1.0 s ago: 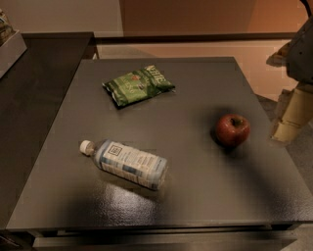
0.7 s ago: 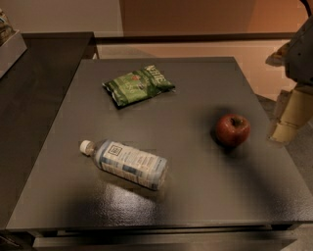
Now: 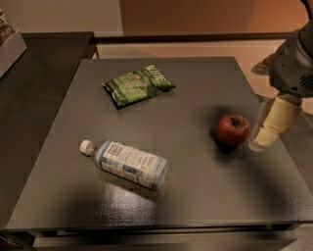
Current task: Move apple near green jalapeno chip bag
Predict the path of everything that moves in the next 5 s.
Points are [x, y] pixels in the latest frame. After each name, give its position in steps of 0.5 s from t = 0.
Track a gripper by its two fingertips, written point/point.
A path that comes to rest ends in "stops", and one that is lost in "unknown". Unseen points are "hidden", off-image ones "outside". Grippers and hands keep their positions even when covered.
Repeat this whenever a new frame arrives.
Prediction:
red apple: [232, 130] [232, 130] [232, 130] [232, 130] [232, 131] [232, 131] [231, 131] [224, 119] [215, 106] [204, 94] [194, 86]
robot gripper: [255, 148]/[253, 70] [245, 150]/[245, 79] [237, 153]/[240, 87] [234, 157]/[238, 94] [231, 156]/[235, 101] [230, 151]/[233, 108] [229, 147]/[231, 116] [220, 135]/[224, 106] [209, 122]/[215, 94] [199, 109]/[206, 84] [189, 99]/[197, 76]

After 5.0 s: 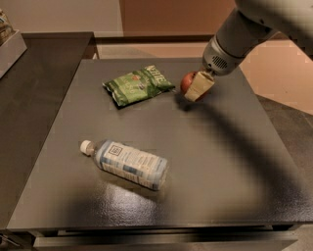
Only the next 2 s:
red apple: [194, 86] [187, 85] [182, 87] [179, 90] [178, 93]
robot gripper: [189, 99]/[197, 76] [182, 97]/[190, 75] [178, 99]/[185, 77] [174, 103]/[183, 76] [171, 112]/[184, 69]

